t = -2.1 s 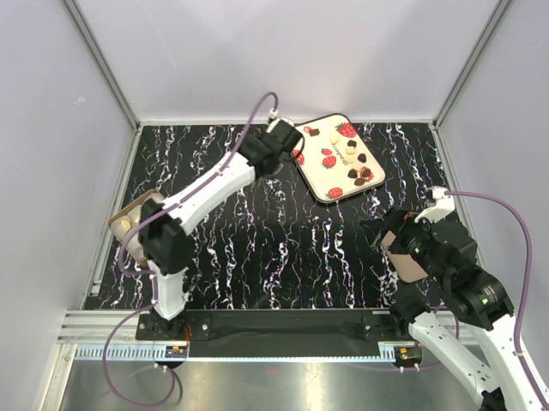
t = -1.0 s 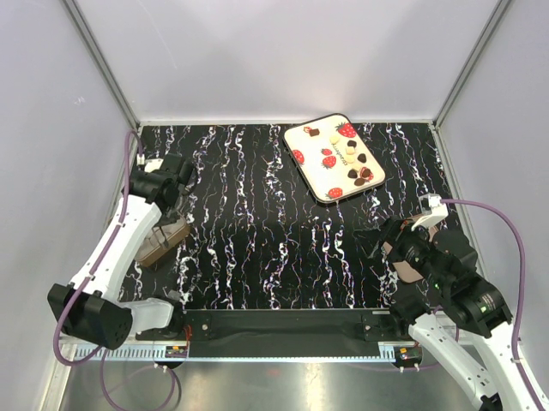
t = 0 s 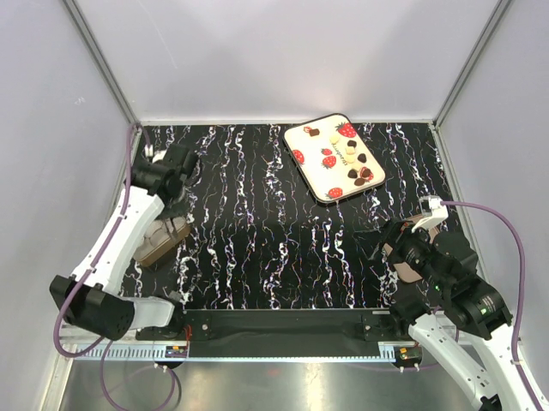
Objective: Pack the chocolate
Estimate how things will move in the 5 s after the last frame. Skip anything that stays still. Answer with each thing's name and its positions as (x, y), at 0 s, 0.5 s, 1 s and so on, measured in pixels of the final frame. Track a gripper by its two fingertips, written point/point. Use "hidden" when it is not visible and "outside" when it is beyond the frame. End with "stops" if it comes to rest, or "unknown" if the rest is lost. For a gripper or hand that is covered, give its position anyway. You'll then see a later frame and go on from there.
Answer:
metal tongs: (169, 218) (207, 224) (246, 240) (268, 248) (271, 249) (274, 249) (274, 249) (274, 249) (274, 249) (273, 245) (289, 221)
robot's left gripper: (163, 217)/(171, 216) (237, 210)/(244, 211) (254, 233)/(263, 235) (258, 242)/(274, 246) (257, 221)/(286, 221) (207, 201)/(233, 191) (191, 201)/(219, 193) (186, 202)/(215, 195) (185, 202)/(214, 195) (185, 202)/(214, 195) (190, 204)/(219, 198)
robot's right gripper: (355, 232)/(379, 232) (353, 229)/(378, 231) (353, 226)/(379, 229) (357, 221)/(383, 226) (343, 210)/(370, 219) (273, 218)/(301, 225) (261, 230)/(289, 235) (265, 239)/(292, 244) (264, 238)/(290, 241) (271, 243)/(286, 242) (270, 233)/(282, 230)

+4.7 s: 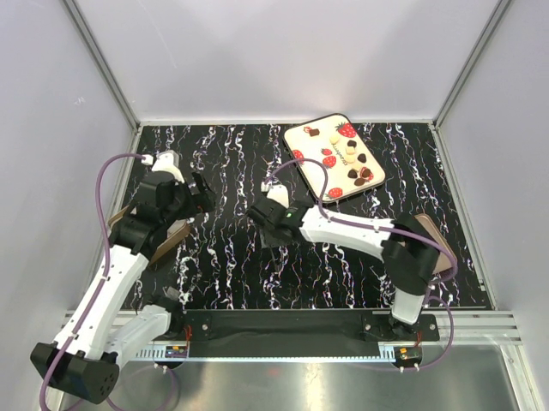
metal tongs: (272, 242) (305, 202) (351, 172) (355, 174) (355, 178) (354, 184) (352, 186) (352, 188) (349, 187) (313, 182) (226, 186)
dark chocolate piece: (353, 174) hidden hidden hidden hidden hidden hidden hidden hidden hidden (202, 163)
robot's left gripper: (185, 202)/(214, 195) (193, 205)/(221, 200) (197, 207)/(225, 203) (198, 207)/(226, 204) (198, 207)/(226, 204) (198, 207)/(226, 204) (198, 207)/(226, 204) (198, 207)/(226, 204) (198, 207)/(226, 204) (191, 169)/(221, 163) (176, 141)/(207, 137)
robot's right gripper: (269, 241)/(283, 238) (293, 209)/(304, 208) (346, 180)/(357, 181) (350, 180)/(360, 181) (350, 182)/(360, 184) (350, 186)/(360, 188) (347, 188)/(359, 190) (343, 189)/(357, 192) (346, 192)/(355, 194) (319, 176)/(327, 177) (226, 194)/(233, 192)

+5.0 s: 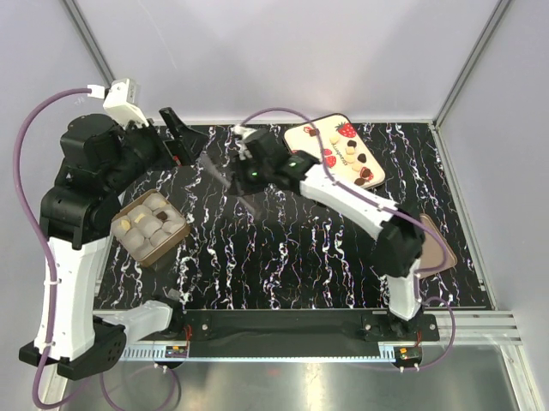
metal tongs: (229, 184) (183, 225) (180, 234) (179, 236) (179, 234) (190, 219) (232, 195) (281, 170) (323, 149) stops
dark chocolate piece: (205, 160) (152, 207) (147, 221) (148, 227) (151, 230) (151, 230) hidden hidden hidden hidden hidden
robot's left gripper: (175, 140)/(207, 136) (195, 155)/(223, 151) (200, 160)/(227, 156) (200, 159)/(227, 155) (200, 159)/(227, 154) (190, 147)/(219, 144) (184, 157)/(215, 152) (196, 189)/(224, 184) (199, 191)/(227, 186) stops
robot's right gripper: (232, 192)/(239, 190) (186, 231)/(192, 227) (184, 242)/(190, 238) (183, 245)/(189, 240) (182, 241)/(190, 235) (189, 227)/(196, 221) (269, 185)/(278, 182) (321, 159)/(332, 158) (319, 148)/(331, 147) (316, 150)/(329, 150) (319, 152)/(327, 152)

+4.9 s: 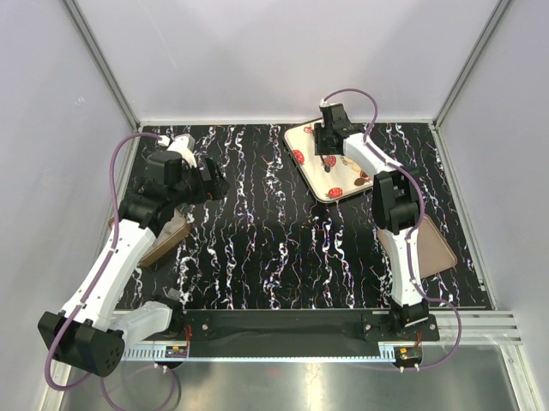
metal tongs: (323, 151) (322, 148) (274, 157) (193, 216) (181, 231) (170, 244) (169, 243) (168, 241) (176, 231) (198, 208) (234, 179)
square brown chocolate: (314, 132) (313, 132) (260, 140) (160, 205) (146, 223) (135, 238) (134, 240) (133, 242) stops
robot's left gripper: (200, 190)/(228, 185) (200, 185)/(228, 180) (193, 157)/(222, 153) (195, 157)/(223, 154) (194, 159)/(222, 156) (198, 159)/(226, 155) (199, 159)/(226, 155) (200, 159)/(227, 155) (200, 158)/(227, 155) (192, 147)/(221, 145) (183, 154)/(213, 150)
robot's right gripper: (318, 152)/(328, 152) (322, 150)/(330, 150) (269, 166)/(278, 163) (195, 223)/(201, 217) (175, 245)/(180, 240) (171, 249)/(176, 243) (168, 248)/(172, 243) (167, 249)/(173, 241) (165, 246)/(172, 239) (176, 236)/(182, 230) (233, 185)/(242, 181)

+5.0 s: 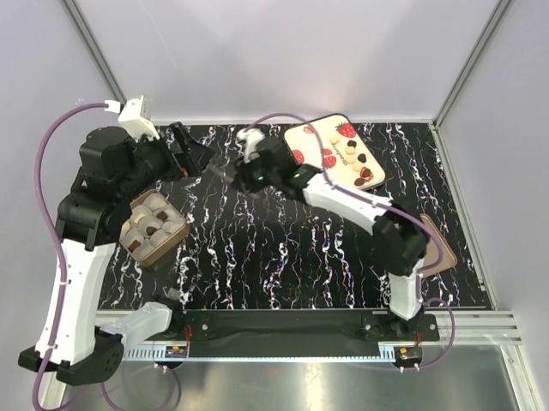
metal tongs: (236, 178) (330, 156) (340, 157) (339, 158) (335, 158) (331, 158) (299, 171) (237, 208) (179, 243) (177, 249) (174, 250)
round white chocolate: (335, 139) hidden hidden hidden hidden hidden (285, 155) (211, 197) (142, 236) (141, 245) (139, 246)
robot's left gripper: (183, 154)/(213, 150) (194, 189)/(223, 185) (196, 185)/(225, 181) (199, 183)/(227, 179) (201, 183)/(228, 179) (199, 177)/(227, 173) (202, 176)/(229, 172) (197, 151)/(225, 148) (198, 147)/(225, 144) (199, 150)/(227, 147) (201, 151)/(228, 148)
robot's right gripper: (234, 185)/(242, 181) (323, 159)/(335, 159) (335, 162)/(347, 163) (334, 161)/(346, 162) (334, 158)/(343, 159) (332, 158)/(339, 159) (288, 173)/(295, 173) (213, 213)/(220, 210) (183, 248)/(189, 244) (180, 253)/(185, 249) (178, 255)/(183, 250)

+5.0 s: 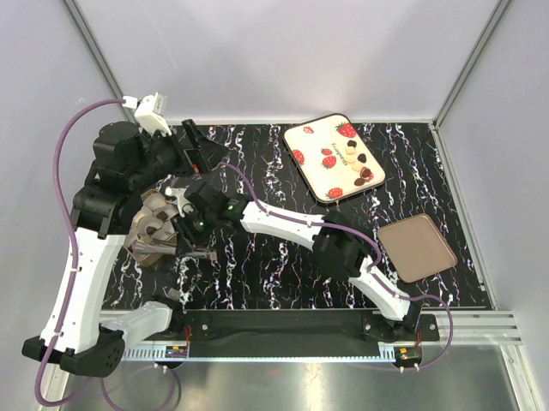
metal tongs: (174, 250) (174, 252) (174, 252) (174, 250) (182, 232) (247, 169) (349, 155) (360, 160) (356, 161) (356, 161) (342, 155)
white chocolate piece: (350, 150) (350, 150) (350, 150) (350, 150) (350, 150) (350, 150) hidden (350, 150) (350, 150) (350, 150) (334, 139)
robot's left gripper: (201, 151)/(228, 148) (201, 151)/(228, 148) (201, 150)/(228, 147) (201, 149)/(228, 146) (196, 144)/(224, 142) (186, 155)/(215, 154) (194, 186)/(222, 183) (194, 185)/(223, 182) (196, 183)/(225, 180) stops
robot's right gripper: (178, 254)/(184, 250) (179, 258)/(185, 253) (178, 258)/(185, 252) (178, 258)/(186, 252) (183, 241)/(190, 236) (245, 176)/(254, 173) (343, 157)/(354, 158) (354, 169)/(365, 170) (350, 165)/(361, 167) stops

